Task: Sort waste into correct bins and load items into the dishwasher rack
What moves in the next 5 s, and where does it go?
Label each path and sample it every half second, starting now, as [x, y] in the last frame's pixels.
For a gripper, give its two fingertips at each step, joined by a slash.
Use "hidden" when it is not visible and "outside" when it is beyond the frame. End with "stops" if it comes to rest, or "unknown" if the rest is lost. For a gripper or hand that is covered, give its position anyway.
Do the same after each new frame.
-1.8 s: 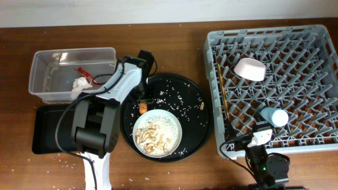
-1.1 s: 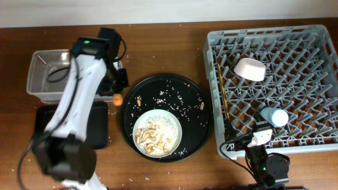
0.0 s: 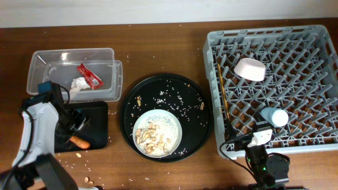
pale grey plate: [157, 133] [157, 133] [157, 133] [158, 131] [161, 122] [160, 122] [158, 119] [137, 99] [115, 99] [97, 107] [74, 117]
rice and peanut scraps: [155, 136] [155, 136] [155, 136] [156, 134] [157, 125] [157, 124] [154, 122] [133, 102] [109, 105] [89, 120] [83, 125]
robot's left gripper: [76, 144]/[90, 126] [142, 113]/[160, 116] [172, 137]/[182, 145] [175, 144]/[179, 148] [176, 139]/[180, 144] [176, 139]/[178, 142] [173, 139]/[173, 139] [166, 105]/[166, 105] [125, 98]/[125, 98] [105, 101]/[105, 101] [77, 114]/[77, 114]

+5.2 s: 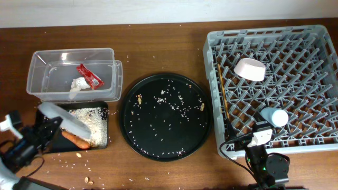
pale grey plate: [65, 120] [78, 103] [130, 70] [189, 50] [214, 63] [223, 67] [226, 70] [229, 73] stops
clear plastic bin: [74, 75] [74, 73] [76, 63] [78, 52] stops
red wrapper: [90, 77] [90, 75] [91, 62] [91, 50] stops
crumpled white tissue: [79, 87] [79, 85] [82, 73] [84, 61] stops
robot's left gripper: [62, 118]/[62, 118] [62, 116]/[62, 116] [140, 71]/[140, 71] [203, 52]/[203, 52] [220, 60]/[220, 60] [225, 68]/[225, 68] [195, 71]/[213, 70] [118, 85]/[150, 93] [83, 114]/[118, 119] [90, 117]/[119, 115] [83, 124]/[111, 120]

